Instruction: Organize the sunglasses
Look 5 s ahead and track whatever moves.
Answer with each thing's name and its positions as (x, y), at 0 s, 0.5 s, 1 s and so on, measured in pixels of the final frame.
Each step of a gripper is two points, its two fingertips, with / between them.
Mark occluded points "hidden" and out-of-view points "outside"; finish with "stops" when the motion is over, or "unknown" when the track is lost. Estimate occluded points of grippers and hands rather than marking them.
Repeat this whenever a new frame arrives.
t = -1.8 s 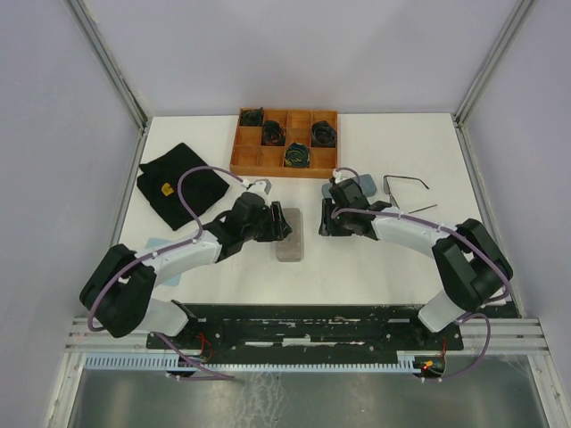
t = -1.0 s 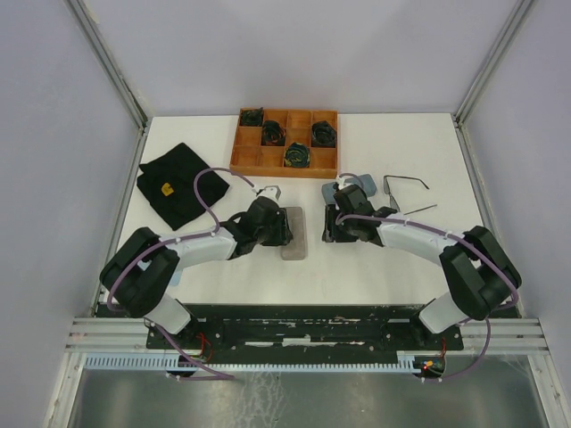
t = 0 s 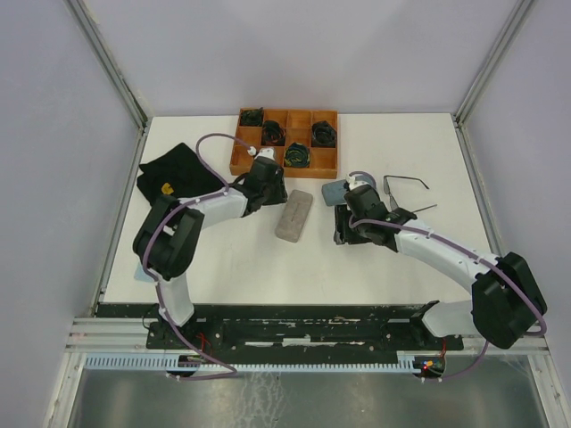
grey glasses case: (294, 215) (294, 215) (294, 215) (294, 215) (292, 215) (279, 213) (252, 210) stops
robot's left gripper: (275, 196)/(285, 195) (269, 212)/(285, 212) (232, 214)/(253, 212) (211, 223)/(234, 222) (210, 227)/(233, 226) (210, 227)/(232, 225) (208, 226)/(230, 224) (213, 227)/(237, 226) (217, 228)/(241, 229) stops
robot's right gripper: (335, 238)/(349, 236) (341, 226)/(362, 225) (297, 215)/(323, 216) (280, 212)/(306, 215) (283, 216)/(306, 218) (269, 216)/(290, 214) (239, 216)/(263, 211) (278, 187)/(305, 181) (349, 166)/(376, 168) (353, 161)/(378, 165) (351, 176)/(375, 179)

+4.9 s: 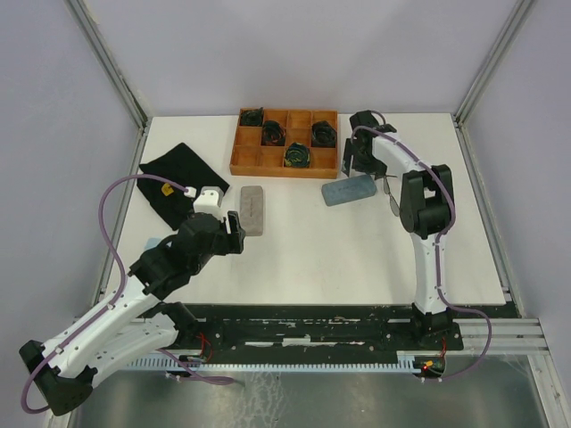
blue glasses case: (349, 189) (350, 207) (325, 242) (320, 248) (319, 249) (317, 249) (311, 247) (307, 247) (306, 247) (305, 246) (303, 241)
robot's left gripper: (220, 230)/(243, 231) (220, 230)/(243, 231) (220, 230)/(243, 231) (220, 230)/(243, 232) (242, 233)/(263, 234) (250, 232)/(270, 233) (258, 233)/(279, 235) (281, 230)/(307, 235) (292, 239)/(319, 247) (294, 240)/(316, 248) (293, 236)/(314, 244)
robot's right gripper: (351, 175)/(375, 178) (349, 195)/(372, 197) (319, 226)/(342, 221) (313, 228)/(335, 220) (343, 221)/(367, 219) (348, 249)/(365, 249) (326, 242)/(343, 242) (338, 236)/(361, 238) (345, 247)/(369, 250) (346, 249)/(369, 251) (343, 243)/(367, 245)

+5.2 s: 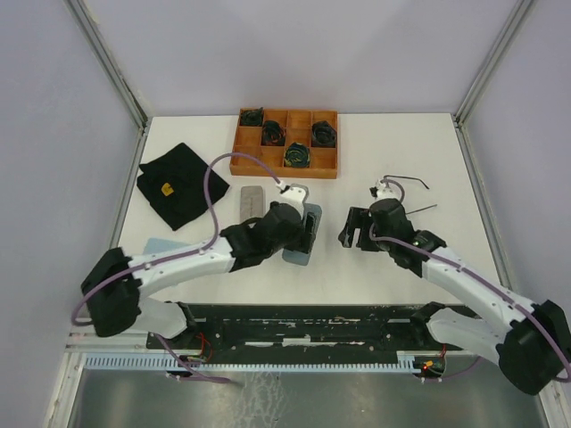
blue glasses case: (302, 234) (300, 228) (297, 222) (297, 224) (296, 227) (298, 251) (299, 251) (300, 251) (292, 252) (283, 254) (278, 255)
robot's left gripper: (292, 229)/(313, 236) (285, 217)/(304, 224) (288, 218)/(306, 225) (288, 220)/(306, 228) (284, 219)/(303, 226) (297, 224)/(297, 224) (282, 233)/(292, 235) (286, 235)/(305, 240) (269, 244)/(289, 248) (260, 241)/(289, 242) (260, 247)/(288, 246)
robot's right gripper: (340, 237)/(363, 239) (328, 224)/(347, 224) (309, 224)/(327, 221) (310, 222)/(329, 221) (308, 226)/(328, 226) (325, 230)/(348, 231) (342, 244)/(369, 245) (340, 247)/(367, 248) stops

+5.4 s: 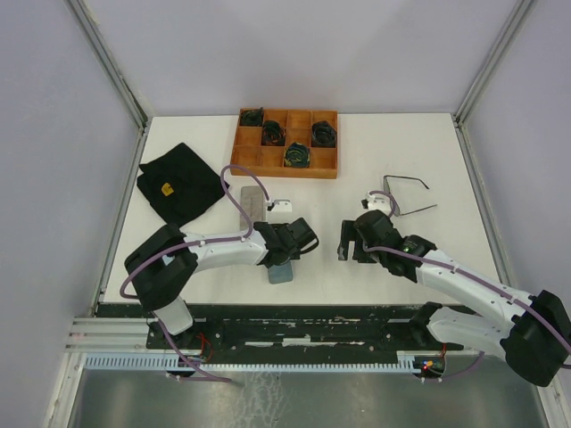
blue glasses case: (278, 255) (281, 240) (285, 229) (293, 229) (296, 232) (294, 233) (293, 238) (296, 250) (296, 256) stops
robot's left gripper: (263, 249)/(288, 248) (266, 242)/(288, 241) (273, 214)/(290, 216) (285, 219)/(301, 225) (289, 220)/(305, 227) (288, 219)/(303, 225) (288, 224)/(305, 231) (286, 243)/(305, 249) (287, 244)/(306, 251) (283, 243)/(307, 253) (283, 251)/(302, 259)
robot's right gripper: (339, 250)/(366, 251) (340, 246)/(367, 246) (332, 226)/(354, 220) (311, 218)/(329, 212) (307, 217)/(325, 212) (311, 220)/(331, 216) (319, 225)/(342, 222) (341, 235)/(368, 233) (344, 241)/(371, 239) stops

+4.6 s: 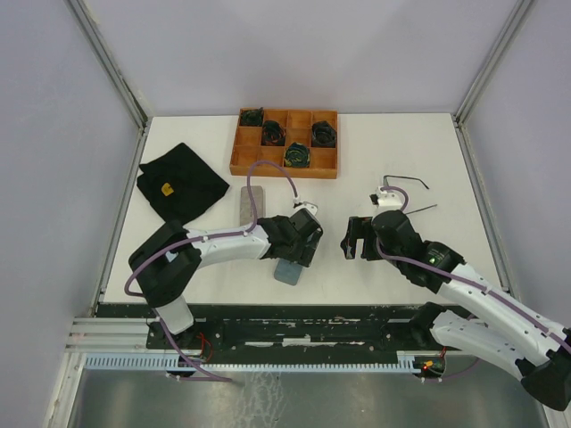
blue glasses case: (295, 258) (294, 259) (294, 259) (294, 259) (290, 221) (297, 223) (300, 224) (301, 226) stops
robot's left gripper: (281, 248)/(305, 258) (283, 251)/(302, 260) (283, 251)/(305, 260) (285, 250)/(305, 259) (281, 217)/(300, 222) (288, 220)/(306, 225) (291, 221)/(308, 226) (291, 222)/(308, 228) (290, 224)/(306, 230) (298, 229)/(312, 235) (293, 225)/(308, 230)
robot's right gripper: (342, 244)/(369, 241) (342, 244)/(369, 241) (341, 245)/(368, 242) (340, 245)/(367, 243) (321, 238)/(342, 236) (310, 233)/(330, 231) (312, 233)/(333, 231) (311, 233)/(332, 232) (312, 234)/(334, 233) (320, 238)/(345, 239) (327, 227)/(350, 224)

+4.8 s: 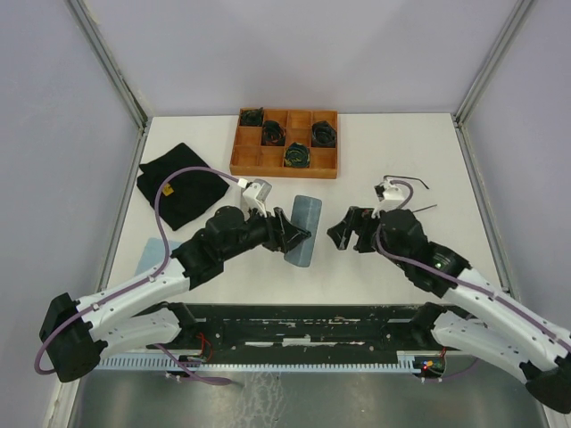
robot's left gripper: (294, 226)/(309, 232) (292, 224)/(308, 229) (293, 224)/(309, 230) (290, 226)/(306, 231) (297, 229)/(311, 235) (296, 230)/(312, 235) (305, 233)/(319, 234) (290, 225)/(308, 224) (275, 218)/(296, 217) (245, 212)/(268, 210) (234, 221)/(259, 218)
robot's right gripper: (328, 231)/(353, 230) (314, 234)/(335, 230) (312, 232)/(333, 228) (312, 231)/(336, 229) (323, 235)/(349, 235) (351, 237)/(379, 235) (347, 248)/(375, 244) (344, 248)/(372, 245) (334, 238)/(359, 230) (306, 207)/(320, 199) (306, 210)/(315, 204)

